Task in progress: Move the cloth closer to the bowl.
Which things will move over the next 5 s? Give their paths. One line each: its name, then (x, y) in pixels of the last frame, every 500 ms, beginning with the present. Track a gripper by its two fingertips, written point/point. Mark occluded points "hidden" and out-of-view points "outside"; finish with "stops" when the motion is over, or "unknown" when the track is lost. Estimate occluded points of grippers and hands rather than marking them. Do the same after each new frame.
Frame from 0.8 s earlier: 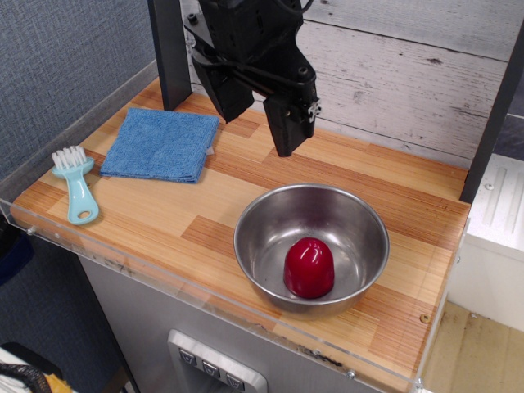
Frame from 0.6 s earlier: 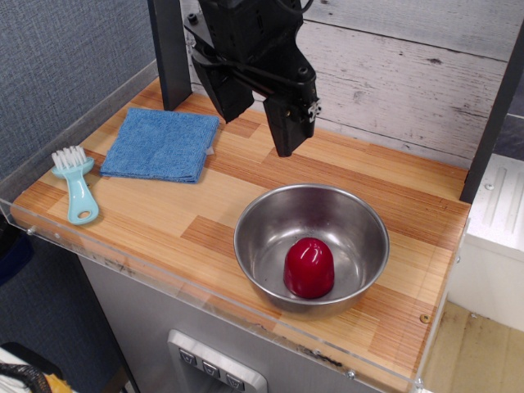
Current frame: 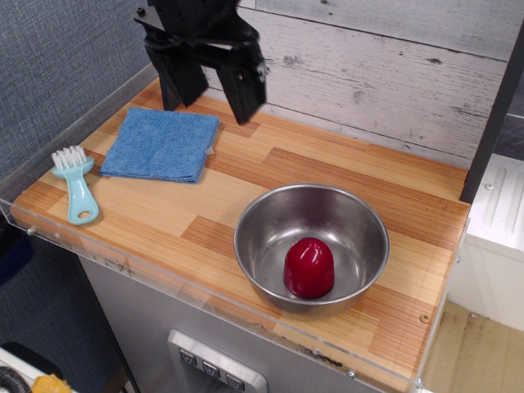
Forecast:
blue cloth: (161, 145) (161, 145) (161, 145) (161, 145) (161, 145) (164, 142) (168, 139) (183, 149) (212, 167) (225, 194) (218, 215)
steel bowl: (311, 248) (311, 248) (311, 248) (311, 248) (311, 248) (311, 248) (311, 248) (311, 248) (311, 248) (315, 252) (318, 256)
black robot gripper: (188, 105)/(242, 124) (140, 97)/(190, 107) (134, 107)/(183, 117) (137, 128)/(185, 138) (126, 145)/(173, 156) (126, 151)/(172, 160) (133, 151)/(178, 161) (147, 160)/(191, 172) (173, 176)/(217, 192) (184, 201)/(229, 221) (173, 220)/(218, 242)

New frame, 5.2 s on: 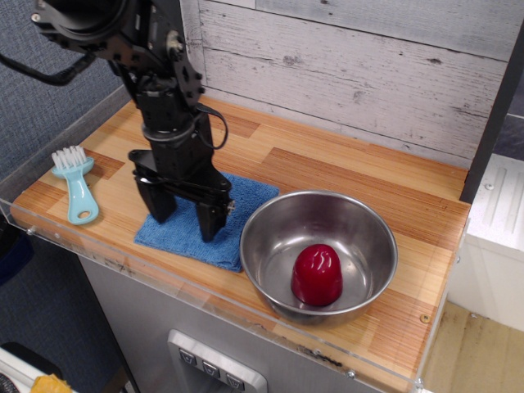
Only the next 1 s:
black robot gripper: (161, 222)/(207, 242) (161, 223)/(209, 241) (181, 196)/(230, 210)

